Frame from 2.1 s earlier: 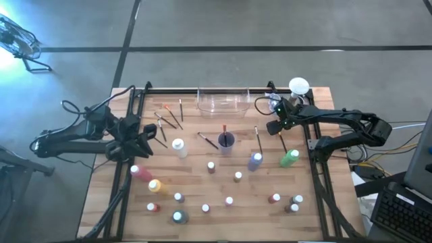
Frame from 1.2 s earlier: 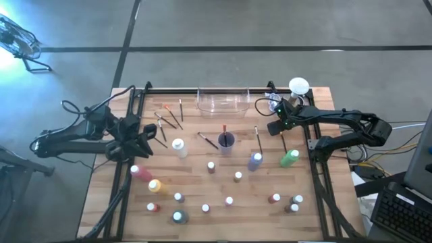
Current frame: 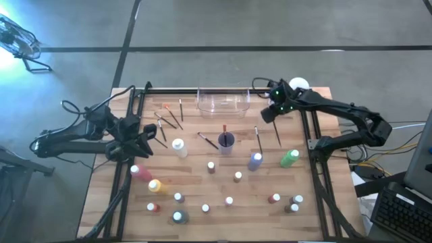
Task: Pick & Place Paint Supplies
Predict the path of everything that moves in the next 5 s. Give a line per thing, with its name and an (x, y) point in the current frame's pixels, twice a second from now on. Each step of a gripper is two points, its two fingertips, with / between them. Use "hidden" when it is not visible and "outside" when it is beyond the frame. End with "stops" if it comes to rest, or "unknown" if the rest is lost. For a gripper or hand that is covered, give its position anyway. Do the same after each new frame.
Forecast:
orange-tipped paintbrush: (276, 133) (263, 122) (246, 124) (229, 126) (231, 130) (226, 132) (226, 135) (226, 137) (226, 139) stops
robot's right gripper: (268, 110)/(268, 110) (251, 98)/(251, 98) (233, 108)/(233, 108) (230, 116)/(230, 116) (233, 121)/(233, 121) (226, 123)/(226, 123) (222, 127)/(222, 127) (221, 132)/(221, 132) (222, 134)/(222, 134) (222, 133)/(222, 133) (222, 137)/(221, 132)

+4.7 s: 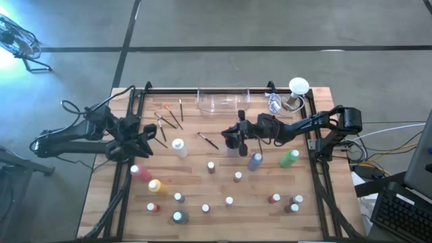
robot's right gripper: (222, 134)/(222, 133) (225, 135)/(224, 129) (256, 124)/(257, 120) (253, 127)/(253, 126) (245, 133)/(245, 133) (242, 140)/(242, 140) (242, 146)/(242, 146) (239, 146)/(239, 146) (235, 146)/(235, 146) (248, 127)/(248, 127) (253, 124)/(254, 123)

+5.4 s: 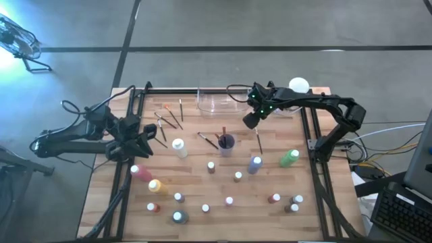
white-tipped paintbrush: (259, 140) (259, 140) (259, 140) (259, 140) (260, 140) (265, 139) (266, 136) (264, 131) (259, 130) (249, 127) (243, 131)
robot's right gripper: (248, 122)/(252, 118) (251, 122)/(256, 118) (252, 126)/(257, 123) (252, 128)/(256, 125) (255, 130)/(257, 128) (257, 131)/(258, 130) (253, 123)/(253, 123) (254, 116)/(254, 116) (248, 111)/(248, 111) (243, 114)/(243, 114) (243, 129)/(243, 129)

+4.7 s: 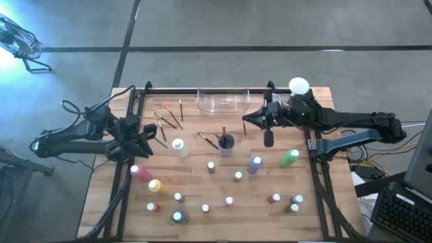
white-tipped paintbrush: (244, 126) (242, 134) (241, 140) (233, 139) (226, 138) stops
robot's right gripper: (244, 119)/(244, 118) (242, 136)/(242, 136) (246, 135)/(246, 135) (237, 136)/(237, 136) (225, 132)/(225, 132) (222, 131)/(222, 131) (222, 133)/(222, 133) (223, 133)/(223, 133) (222, 134)/(222, 129) (231, 132)/(232, 125) (254, 147)/(254, 142)

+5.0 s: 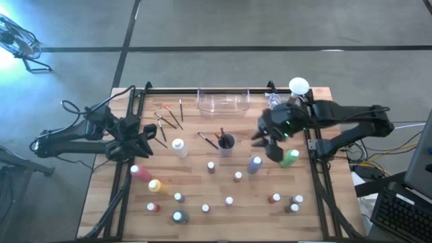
blue paint bottle: (254, 165) (254, 165) (254, 165) (254, 165) (254, 165) (254, 165) (254, 165) (254, 165) (254, 164) (255, 152) (255, 132)
robot's right gripper: (254, 147)/(254, 142) (272, 173)/(272, 170) (270, 166)/(271, 161) (265, 167)/(268, 157) (261, 167)/(264, 154) (257, 166)/(260, 154) (254, 166)/(257, 155) (254, 164)/(256, 156) (254, 162)/(255, 157) (255, 156)/(256, 151) (253, 132)/(255, 127)

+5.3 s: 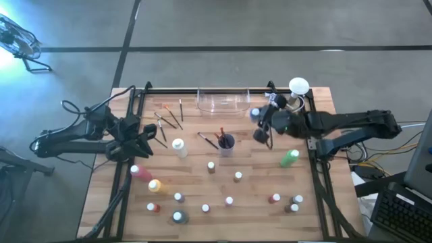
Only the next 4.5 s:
blue paint bottle: (254, 115) (245, 95) (240, 88) (237, 88) (236, 91) stops
robot's right gripper: (252, 113)/(255, 108) (248, 87)/(250, 83) (239, 82)/(242, 79) (236, 82)/(238, 79) (233, 85)/(236, 81) (236, 85)/(239, 82) (237, 86)/(239, 83) (236, 87)/(241, 82) (238, 82)/(244, 76) (252, 77)/(257, 71)

